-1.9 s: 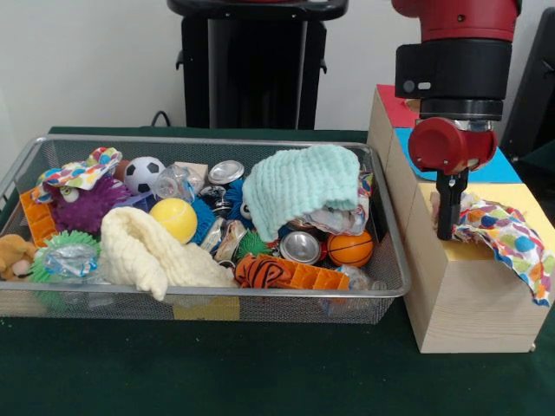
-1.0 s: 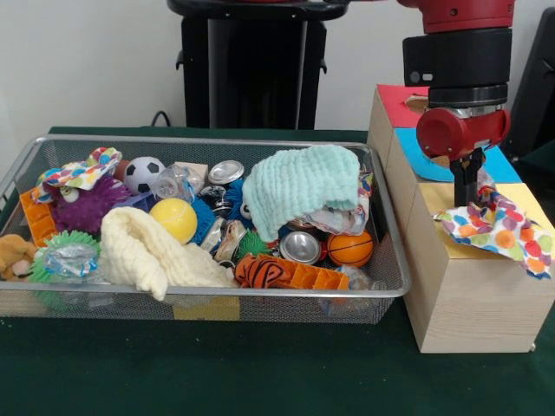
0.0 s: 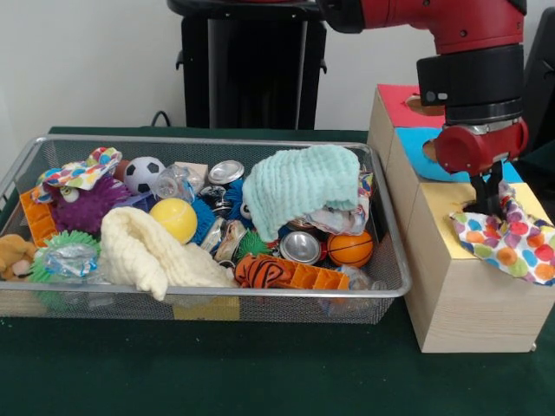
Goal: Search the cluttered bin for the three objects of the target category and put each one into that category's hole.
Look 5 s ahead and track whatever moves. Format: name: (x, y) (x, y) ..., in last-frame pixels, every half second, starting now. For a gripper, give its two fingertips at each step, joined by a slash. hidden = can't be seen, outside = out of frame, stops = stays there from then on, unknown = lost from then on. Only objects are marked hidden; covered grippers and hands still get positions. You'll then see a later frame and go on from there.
polka-dot wrapping paper: (507, 237) (507, 237) (506, 237) (504, 236) (503, 236) (503, 236) (512, 247) stops
gripper: (490, 229)/(490, 229) (489, 236)/(489, 236) (485, 239)/(485, 239) (481, 247)/(481, 247) (479, 252)/(479, 252) (483, 256)/(483, 256) (502, 278)/(502, 278) (498, 278)/(498, 278) stops

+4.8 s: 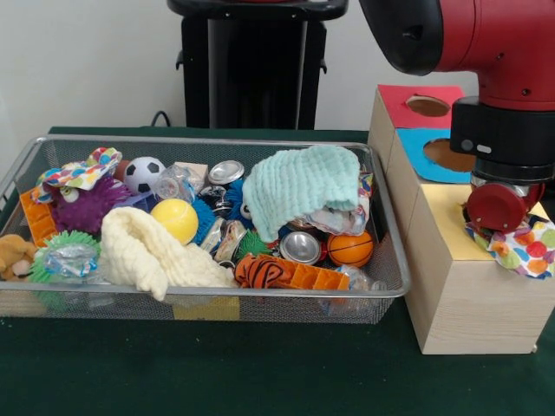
polka-dot wrapping paper: (512, 248) (512, 247) (512, 247) (512, 246) (511, 244) (510, 240) (506, 234) (506, 232) (504, 215) (507, 183) (504, 174)
gripper: (499, 275)/(496, 279) (497, 278)/(497, 278) (497, 277)/(497, 277) (496, 277)/(496, 277) (497, 275)/(497, 275) (478, 259)/(478, 259) (475, 248)/(475, 248) (475, 241)/(475, 241) (476, 221)/(476, 221) (472, 198)/(472, 198) (466, 191)/(466, 191)

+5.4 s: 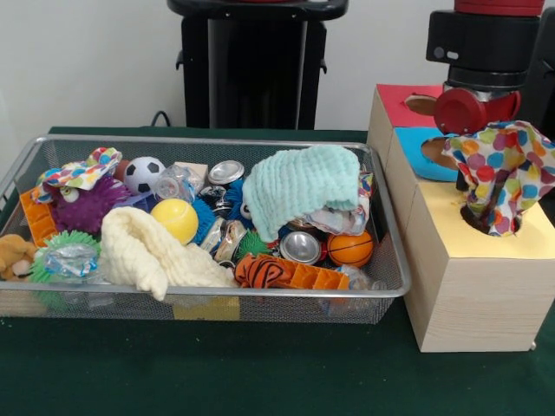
gripper: (465, 190)/(465, 190) (458, 182)/(458, 182) (431, 152)/(431, 152) (459, 108)/(459, 108) (508, 86)/(508, 86) outside outside (527, 114)/(527, 114) (480, 108)/(480, 108) (472, 112)/(472, 112) (472, 126)/(472, 126)

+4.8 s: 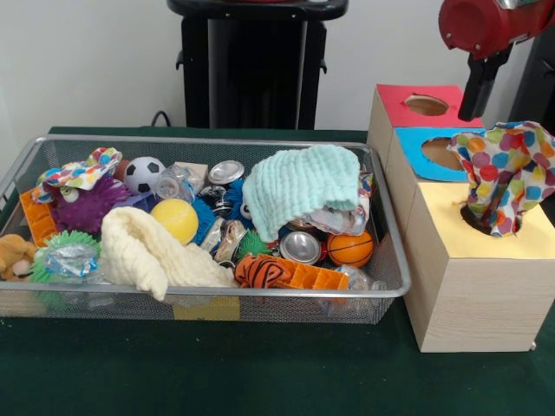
gripper: (469, 120)/(469, 120) (483, 132)/(483, 132) (503, 136)/(503, 136) (511, 146)/(511, 146) (491, 168)/(491, 168) (474, 178)/(474, 178) (467, 176)/(467, 176) (479, 158)/(479, 158) (501, 141)/(501, 141) (509, 152)/(509, 152) (499, 164)/(499, 164)

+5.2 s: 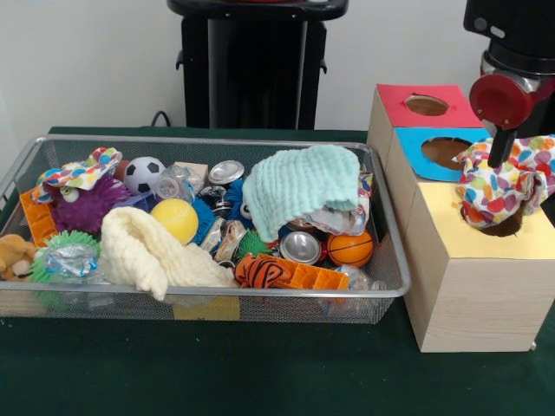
polka-dot wrapping paper: (506, 178) (504, 178) (500, 182) (494, 196) (492, 180) (490, 171) stops
gripper: (497, 166)/(497, 166) (494, 194)/(494, 194) (487, 236)/(487, 236) (483, 252)/(483, 252) (483, 234)/(483, 234) (500, 189)/(500, 189) (518, 167)/(518, 167) (516, 162)/(516, 162) (495, 153)/(495, 153) (491, 149)/(491, 149) (487, 150)/(487, 150)

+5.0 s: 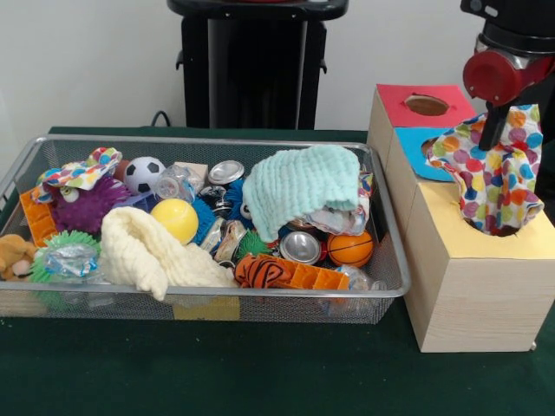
polka-dot wrapping paper: (490, 168) (490, 171) (494, 176) (506, 181) (508, 182) (508, 182) (508, 182) (507, 183) (504, 181) stops
gripper: (487, 150)/(487, 150) (472, 161)/(472, 161) (460, 176)/(460, 176) (491, 169)/(491, 169) (524, 150)/(524, 150) (517, 151)/(517, 151) (506, 155)/(506, 155) (491, 180)/(491, 180) (483, 187)/(483, 187) (471, 180)/(471, 180) (478, 186)/(478, 186)

